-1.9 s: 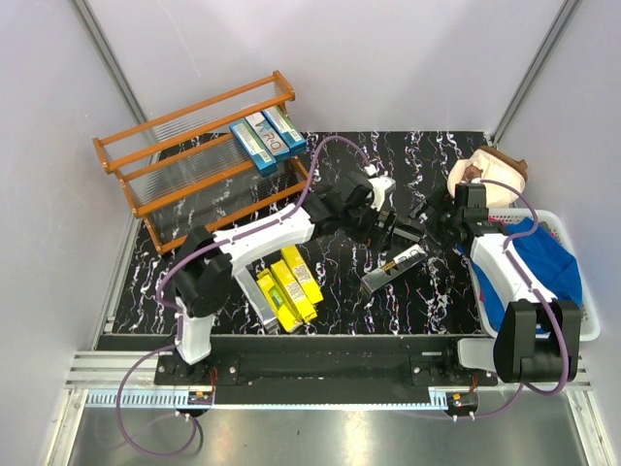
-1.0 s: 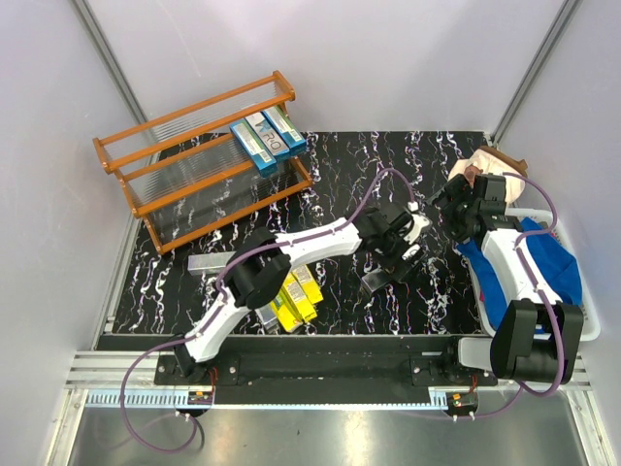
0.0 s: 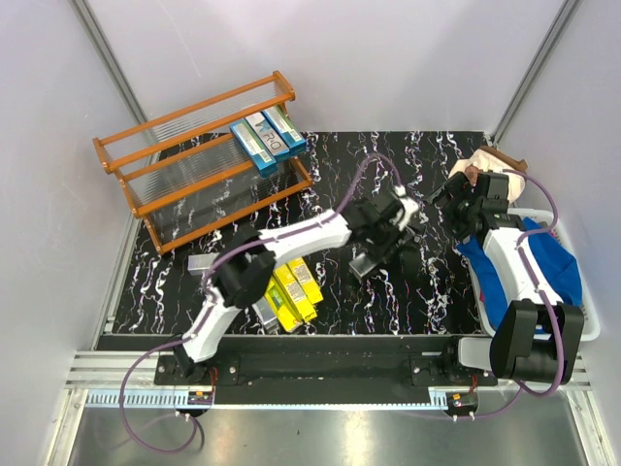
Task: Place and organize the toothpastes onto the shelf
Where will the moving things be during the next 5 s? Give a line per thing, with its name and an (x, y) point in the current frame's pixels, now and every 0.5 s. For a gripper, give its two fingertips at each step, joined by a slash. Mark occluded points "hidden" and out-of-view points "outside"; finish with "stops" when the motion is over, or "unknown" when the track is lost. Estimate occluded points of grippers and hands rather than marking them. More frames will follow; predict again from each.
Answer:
silver R&O toothpaste box: (382, 252) (316, 207) (286, 198) (261, 195) (243, 192) (245, 189) (246, 186) (246, 187) (245, 189) (247, 189) (255, 181)
robot's left gripper: (379, 248)/(390, 257) (318, 198)/(331, 200) (262, 204)/(270, 195) (242, 194)/(245, 183) (243, 193)/(245, 182) (245, 188)/(249, 178) (250, 184)/(251, 173) (250, 187)/(250, 176) (251, 190)/(250, 179) (251, 197)/(250, 176) (235, 184)/(249, 163)
robot's right gripper: (423, 199)/(442, 222) (397, 171)/(420, 190) (311, 192)/(343, 193) (271, 219)/(300, 207) (256, 234)/(280, 221) (251, 229)/(275, 213) (252, 225)/(275, 211) (247, 223)/(266, 211) (248, 217)/(269, 207) (254, 212)/(267, 207) (262, 197)/(274, 193)

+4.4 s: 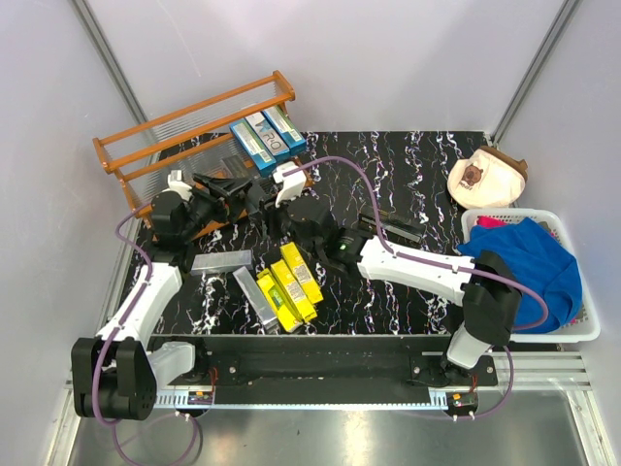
silver R&O toothpaste box: (245, 190) (254, 182) (262, 174) (240, 183) (241, 172) (240, 165) (238, 159) (236, 155) stops
robot's left gripper: (250, 194)/(250, 178) (241, 188)/(251, 166) (197, 197)/(225, 179) (164, 204)/(198, 187) (165, 211)/(200, 195) (165, 215)/(201, 201) (165, 215)/(201, 201) (165, 215)/(201, 201) (167, 215)/(203, 202) (168, 214)/(204, 202) (173, 218)/(208, 205)
robot's right gripper: (252, 213)/(265, 207) (256, 203)/(269, 199) (275, 186)/(284, 187) (257, 194)/(264, 197) (253, 185)/(258, 190) (245, 178)/(250, 183) (243, 171)/(247, 178) (241, 167)/(245, 175) (242, 166)/(250, 182) (244, 170)/(256, 188) (259, 174)/(273, 191)

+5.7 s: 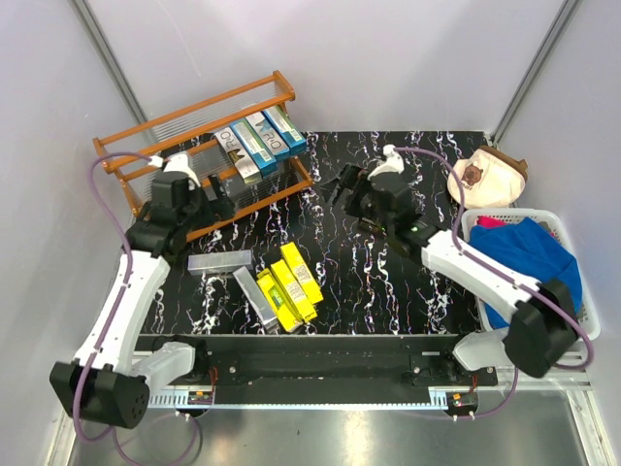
dark metallic toothpaste box: (391, 225) (391, 225) (391, 225) (392, 224) (385, 241) (352, 209) (322, 183) (312, 191) (308, 203) (295, 202) (265, 190)
robot's left gripper: (200, 214)/(233, 204) (276, 201)/(307, 199) (283, 202)/(314, 200) (280, 202)/(312, 201) (266, 197)/(297, 195) (254, 193)/(284, 188) (283, 188)/(301, 189) (290, 178)/(304, 181) (297, 174)/(304, 176) (286, 168)/(289, 169) (249, 158)/(251, 157)
robot's right gripper: (321, 188)/(347, 196) (371, 210)/(405, 213) (371, 222)/(401, 218) (374, 221)/(402, 213) (376, 239)/(389, 236) (352, 217)/(364, 217) (311, 174)/(314, 174) (302, 189)/(303, 189) (295, 205)/(295, 205) (292, 200)/(293, 199) (313, 166)/(333, 167)

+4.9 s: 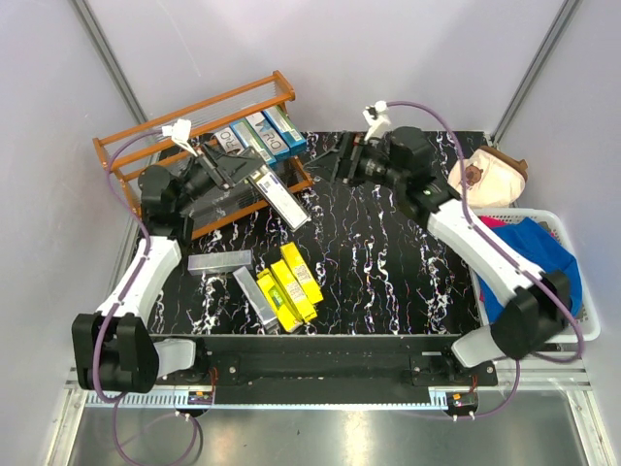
dark metallic toothpaste box: (275, 193) (242, 183) (228, 180) (227, 180) (228, 183) (230, 191) (232, 199) (228, 194) (221, 183) (220, 174) (219, 169)
robot's left gripper: (259, 159)/(261, 158) (210, 152)/(208, 149) (206, 154)/(203, 151) (206, 155)/(203, 152) (207, 156)/(202, 150) (182, 160)/(197, 143) (144, 196)/(172, 174) (142, 198)/(171, 177) (145, 203)/(175, 183) (146, 203)/(177, 184) (149, 205)/(180, 187)
robot's right gripper: (305, 168)/(324, 169) (287, 181)/(302, 185) (255, 187)/(265, 192) (248, 191)/(254, 195) (250, 194)/(253, 197) (252, 201)/(257, 203) (255, 208)/(260, 210) (244, 212)/(250, 215) (233, 195)/(238, 200) (229, 185)/(234, 190) (225, 178)/(230, 184)

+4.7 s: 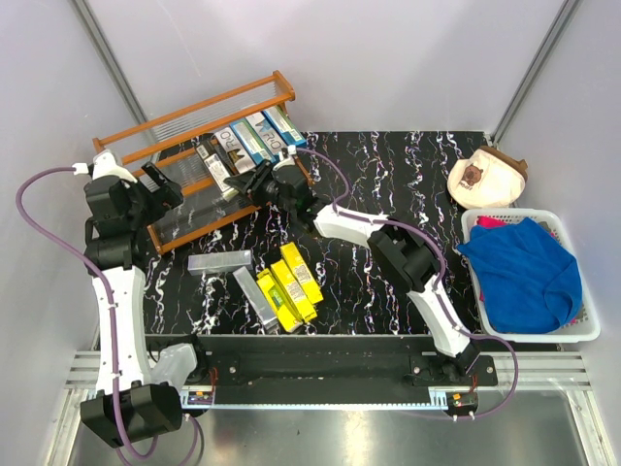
silver Protefix toothpaste box: (255, 298) (255, 298) (255, 298) (255, 298) (255, 298) (255, 298) (255, 298) (255, 298) (255, 298) (257, 297) (262, 284)
robot's left gripper: (147, 204)/(178, 185) (150, 207)/(180, 188) (151, 208)/(182, 190) (152, 208)/(182, 190) (152, 208)/(182, 190) (157, 207)/(187, 189) (162, 208)/(192, 191) (165, 211)/(194, 194) (164, 209)/(193, 191) (168, 208)/(197, 191) (172, 208)/(200, 191)
robot's right gripper: (227, 182)/(232, 188) (227, 175)/(232, 182) (224, 171)/(234, 184) (224, 170)/(237, 186) (235, 173)/(253, 190) (274, 221)/(299, 229) (284, 255)/(313, 247) (248, 262)/(273, 247) (234, 291)/(252, 278) (244, 294)/(255, 285) (249, 283)/(258, 276)

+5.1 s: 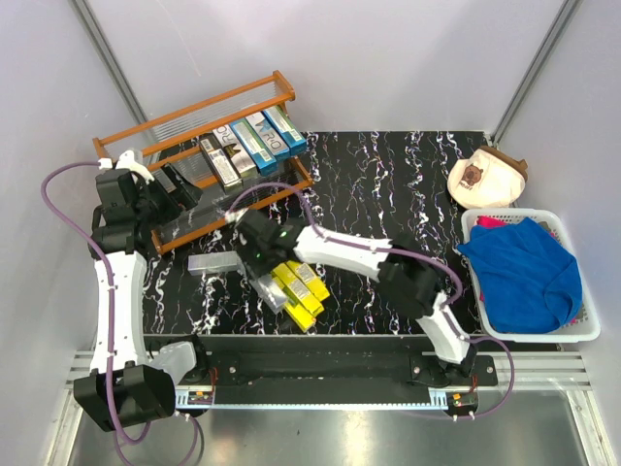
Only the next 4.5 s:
silver Protefix toothpaste box: (262, 282) (278, 235) (287, 217) (294, 207) (296, 207) (276, 190) (264, 177) (261, 174) (262, 176) (272, 194)
robot's left gripper: (173, 207)/(201, 190) (233, 187)/(253, 183) (266, 177)/(281, 180) (278, 176)/(285, 179) (282, 173)/(284, 174) (253, 161)/(255, 159) (236, 150)/(236, 148) (236, 152)/(235, 149) (234, 151)/(232, 145) (224, 166)/(237, 154)
robot's right gripper: (251, 275)/(259, 269) (268, 214)/(275, 211) (280, 195)/(282, 197) (279, 194)/(279, 196) (278, 190)/(282, 193) (296, 187)/(308, 185) (296, 194)/(306, 196) (285, 197)/(289, 199) (286, 195)/(288, 196) (299, 209)/(303, 211)

